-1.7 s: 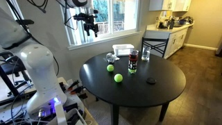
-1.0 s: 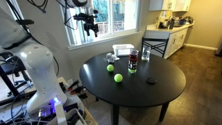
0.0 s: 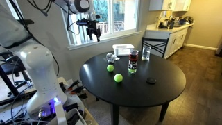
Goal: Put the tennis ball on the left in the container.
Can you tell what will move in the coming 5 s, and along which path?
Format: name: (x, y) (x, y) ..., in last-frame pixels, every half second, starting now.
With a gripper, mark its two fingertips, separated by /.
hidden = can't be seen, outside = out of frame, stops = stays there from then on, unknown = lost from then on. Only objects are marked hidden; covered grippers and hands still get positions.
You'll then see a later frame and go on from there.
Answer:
gripper: (99, 41)/(92, 40) (102, 48)/(96, 46) (102, 48)/(96, 47) (102, 48)/(96, 47) (102, 49)/(96, 48) (103, 54)/(97, 53) (106, 56)/(100, 55) (111, 61)/(105, 59) (114, 67)/(108, 64) (116, 65)/(110, 63) (113, 66)/(107, 64)

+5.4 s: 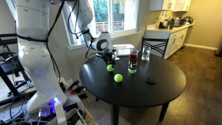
green tennis ball: (110, 68) (110, 68) (110, 64) (110, 59) (111, 50) (120, 47) (124, 46) (125, 47) (128, 45) (131, 46) (134, 47)
gripper: (113, 68)/(107, 65) (113, 68)/(107, 65) (112, 69)/(108, 67) (112, 62)/(108, 60) (113, 50)/(109, 50) (122, 46)/(117, 47) (128, 45)/(123, 47) (127, 46)/(122, 48) (130, 44)/(125, 46) (133, 46)/(128, 47) (137, 46)/(132, 47)

